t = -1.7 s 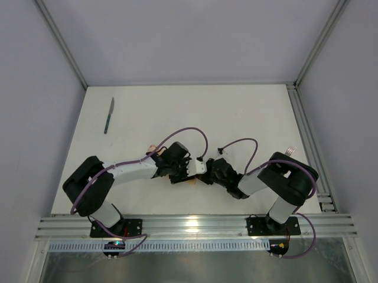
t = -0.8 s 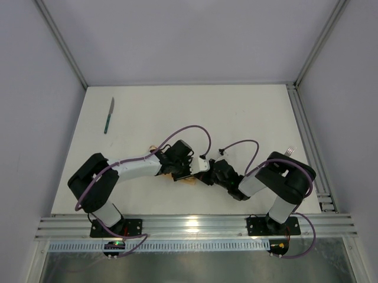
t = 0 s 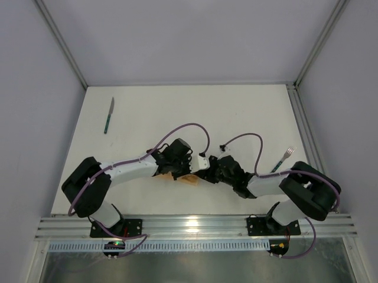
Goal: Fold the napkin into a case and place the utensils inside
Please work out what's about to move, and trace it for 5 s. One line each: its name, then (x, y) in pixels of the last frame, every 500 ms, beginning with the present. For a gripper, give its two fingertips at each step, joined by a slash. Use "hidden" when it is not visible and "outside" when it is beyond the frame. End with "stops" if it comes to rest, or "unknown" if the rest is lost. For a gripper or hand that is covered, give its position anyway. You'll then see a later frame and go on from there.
orange napkin: (174, 169) (174, 170) (175, 171) (174, 171) (174, 172) (174, 175) (174, 176) (174, 176) (170, 173) stops
robot's left gripper: (186, 173)/(186, 173) (185, 175)/(185, 175) (185, 176)/(185, 176) (184, 174)/(184, 174) (183, 175)/(183, 175) (183, 177)/(183, 177) (183, 179)/(183, 179) (183, 180)/(183, 180) (179, 177)/(179, 177) (176, 173)/(176, 173) (176, 174)/(176, 174)
robot's right gripper: (194, 172)/(198, 173) (215, 160)/(220, 160) (198, 161)/(201, 158) (188, 171)/(190, 168) (187, 173)/(190, 169) (188, 174)/(190, 169) (188, 178)/(191, 173) (189, 181)/(192, 175) (190, 186)/(193, 181) (189, 191)/(192, 184) (192, 170)/(195, 164)

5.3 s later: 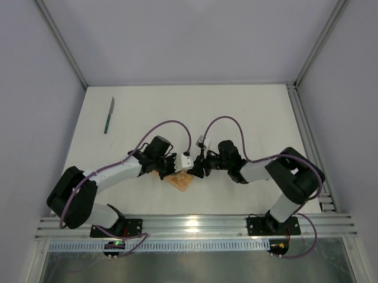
orange napkin: (168, 171) (167, 171) (166, 171) (161, 173) (159, 173) (157, 172) (156, 172) (155, 174) stops
robot's left gripper: (176, 174)/(176, 174) (176, 174)/(176, 174) (176, 175)/(176, 175) (173, 167)/(174, 172) (147, 146)/(154, 151) (147, 143)/(156, 146) (151, 146)/(151, 146) (142, 157)/(143, 158) (137, 161)/(141, 166) (136, 155)/(142, 161) (139, 158)/(139, 158)
robot's right gripper: (187, 171)/(190, 166) (182, 179)/(184, 174) (180, 179)/(182, 175) (180, 176)/(180, 175) (176, 180)/(176, 179) stops

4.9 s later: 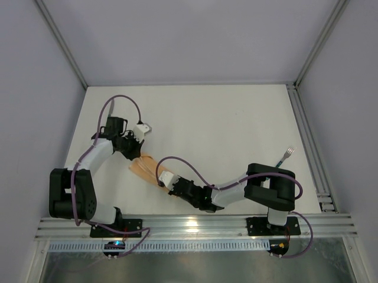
robot's left gripper: (140, 156)/(140, 156) (134, 165)/(138, 169) (148, 154)/(151, 165) (163, 177)/(162, 192) (166, 174)/(166, 188) (162, 169)/(164, 181) (129, 148)/(142, 156) (136, 155)/(148, 162) (141, 161)/(142, 162) (139, 166)/(139, 166) (139, 164)/(139, 164)
robot's right gripper: (176, 181)/(176, 180) (176, 182)/(176, 181) (176, 186)/(176, 186) (174, 186)/(174, 186) (173, 186)/(173, 186) (175, 183)/(175, 183) (171, 187)/(171, 187) (171, 189)/(171, 189) (170, 190)/(170, 189) (169, 191)/(170, 186) (171, 195)/(172, 186)

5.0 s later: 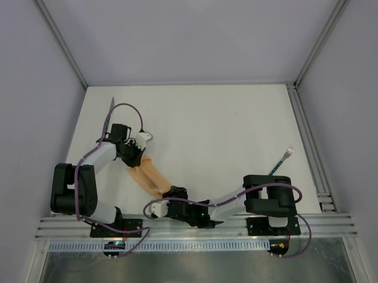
orange napkin: (151, 179) (150, 180) (153, 183) (154, 183) (153, 184) (153, 186) (167, 176) (192, 169) (213, 163) (218, 159) (199, 168)
robot's left gripper: (139, 164)/(139, 164) (139, 164)/(139, 164) (140, 165)/(140, 165) (140, 166)/(140, 166) (140, 166)/(140, 166) (139, 166)/(142, 170) (137, 163)/(140, 169) (135, 164)/(138, 169) (134, 162)/(137, 167) (129, 158)/(133, 163) (127, 157)/(131, 162)
robot's right gripper: (171, 195)/(172, 186) (167, 198)/(168, 187) (158, 164)/(164, 159) (152, 176)/(157, 174) (147, 175)/(151, 173) (152, 174)/(152, 174) (166, 164)/(166, 164) (191, 156)/(191, 156) (215, 151)/(215, 151) (215, 148)/(215, 148) (186, 167)/(187, 165)

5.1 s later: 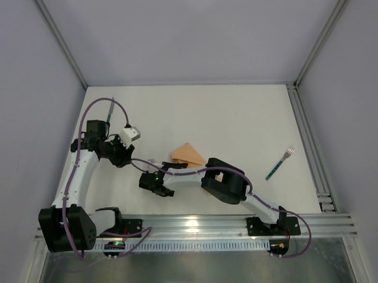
robot's left gripper: (127, 157)/(131, 162) (129, 154)/(134, 159) (156, 140)/(159, 143) (166, 154)/(169, 156) (164, 153)/(172, 154) (170, 158)/(177, 158) (179, 158)/(180, 158) (179, 155)/(184, 156) (166, 146)/(171, 155) (176, 153)/(171, 166) (175, 158)/(171, 166)
robot's right gripper: (186, 168)/(187, 164) (170, 182)/(174, 170) (188, 179)/(198, 171) (192, 143)/(201, 140) (185, 148)/(192, 147) (185, 149)/(191, 148) (188, 152)/(190, 151) (189, 153)/(190, 153) (190, 150)/(196, 149) (196, 151)/(203, 149) (201, 154)/(207, 153)

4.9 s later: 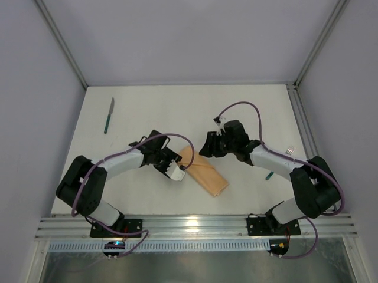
green-handled knife: (109, 116) (109, 116) (109, 116) (109, 116) (109, 116) (109, 116) (109, 116) (109, 116) (115, 116) (143, 125) (183, 150)
robot's left gripper: (175, 158)/(170, 167) (180, 161)/(175, 168) (178, 163)/(178, 163) (178, 158)/(178, 158) (178, 160)/(176, 166) (181, 155)/(179, 165) (103, 109)/(119, 113) (99, 121)/(111, 121) (112, 125)/(112, 125) (139, 133)/(139, 133) (197, 155)/(197, 155)
robot's right gripper: (200, 153)/(206, 153) (202, 156)/(208, 155) (203, 157)/(210, 157) (199, 161)/(204, 161) (201, 170)/(202, 170) (204, 164)/(207, 164) (241, 126)/(261, 130) (233, 134)/(253, 135) (229, 136)/(245, 135) (217, 134)/(226, 128) (247, 121)/(259, 121)

